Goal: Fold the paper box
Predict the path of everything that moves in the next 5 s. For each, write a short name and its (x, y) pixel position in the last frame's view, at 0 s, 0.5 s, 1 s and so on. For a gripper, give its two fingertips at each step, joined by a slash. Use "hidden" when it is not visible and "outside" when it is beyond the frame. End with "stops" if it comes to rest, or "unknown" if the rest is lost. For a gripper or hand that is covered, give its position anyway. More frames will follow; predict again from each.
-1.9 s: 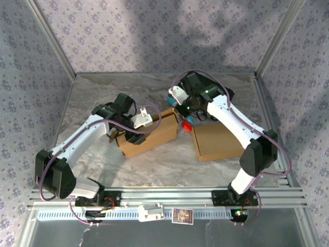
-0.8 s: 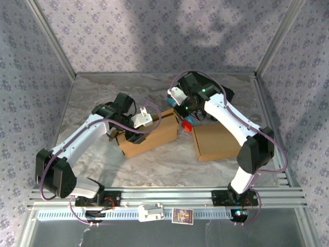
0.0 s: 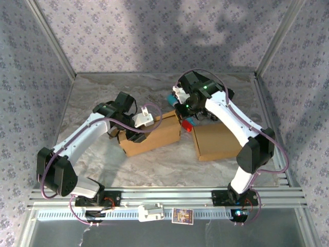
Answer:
robot's left gripper: (142, 130)/(145, 138) (142, 130)/(145, 137) (142, 128)/(146, 136) (142, 128)/(146, 136) (141, 125)/(146, 133) (138, 124)/(145, 133) (136, 122)/(145, 130) (134, 119)/(143, 127) (106, 121)/(117, 124) (101, 123)/(111, 123) (106, 126)/(112, 127)

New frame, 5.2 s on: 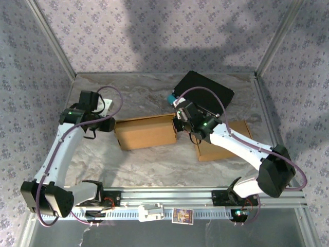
brown cardboard box: (146, 132) (146, 132) (146, 132) (146, 133) (146, 133) (146, 134) (146, 135) (147, 135) (148, 137) (151, 138) (153, 138)
robot's left gripper: (106, 124)/(112, 125) (109, 124)/(112, 125) (111, 124)/(111, 124) (114, 125)/(114, 125) (115, 126)/(115, 126) (115, 126)/(115, 126) (116, 132)/(116, 132) (115, 132)/(115, 132) (117, 136)/(117, 136) (119, 139)/(119, 139) (121, 138)/(121, 138)
robot's right gripper: (176, 119)/(176, 119) (176, 119)/(176, 119) (175, 119)/(175, 119) (175, 119)/(175, 119) (176, 119)/(176, 119) (176, 119)/(176, 119) (175, 119)/(176, 119) (175, 120)/(176, 120) (176, 121)/(177, 121) (179, 124)/(180, 124) (179, 130)/(187, 129)

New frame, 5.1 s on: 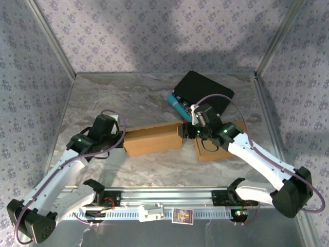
brown cardboard box: (153, 138) (154, 138) (154, 139) (154, 139) (154, 138) (153, 137) (154, 139) (154, 141) (155, 143) (157, 144) (158, 144)
robot's left gripper: (121, 138)/(121, 138) (122, 138)/(122, 138) (122, 138)/(122, 138) (122, 138)/(122, 138) (119, 142)/(125, 140) (113, 136)/(119, 131) (122, 138)/(125, 135) (122, 139)/(124, 137) (123, 147)/(124, 146) (124, 163)/(125, 161) (108, 135)/(122, 123)
robot's right gripper: (179, 130)/(188, 129) (186, 121)/(195, 132) (179, 122)/(185, 139) (180, 125)/(185, 136) (181, 126)/(185, 136) (180, 128)/(185, 136) (180, 128)/(184, 137) (180, 129)/(184, 137) (181, 138)/(187, 143) (184, 156)/(191, 159) (198, 122)/(216, 126)

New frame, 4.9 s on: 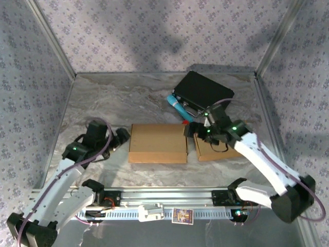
robot's left gripper: (114, 147)/(127, 136) (112, 127)/(127, 116) (119, 151)/(123, 146) (134, 156)/(139, 146) (134, 152)/(137, 143) (131, 150)/(134, 142) (134, 149)/(137, 141) (133, 145)/(136, 138) (129, 151)/(134, 139) (117, 147)/(124, 131) (91, 130)/(109, 120)
robot's right gripper: (187, 133)/(204, 138) (204, 118)/(222, 124) (191, 120)/(202, 122) (166, 129)/(173, 130) (164, 135)/(171, 136) (166, 115)/(173, 116) (159, 123)/(164, 123) (160, 122)/(165, 123) (159, 122)/(165, 123) (163, 114)/(174, 115) (219, 109)/(240, 114)

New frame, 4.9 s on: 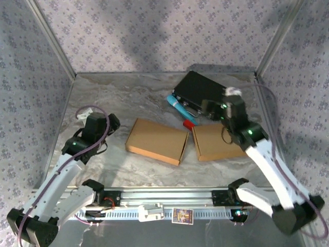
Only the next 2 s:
robot's left gripper: (96, 131)/(112, 119) (85, 135)/(104, 131) (88, 123)/(106, 119) stops
robot's right gripper: (207, 103)/(228, 106) (229, 133)/(248, 138) (225, 120)/(243, 124) (225, 119)/(243, 122) (223, 116)/(241, 118)

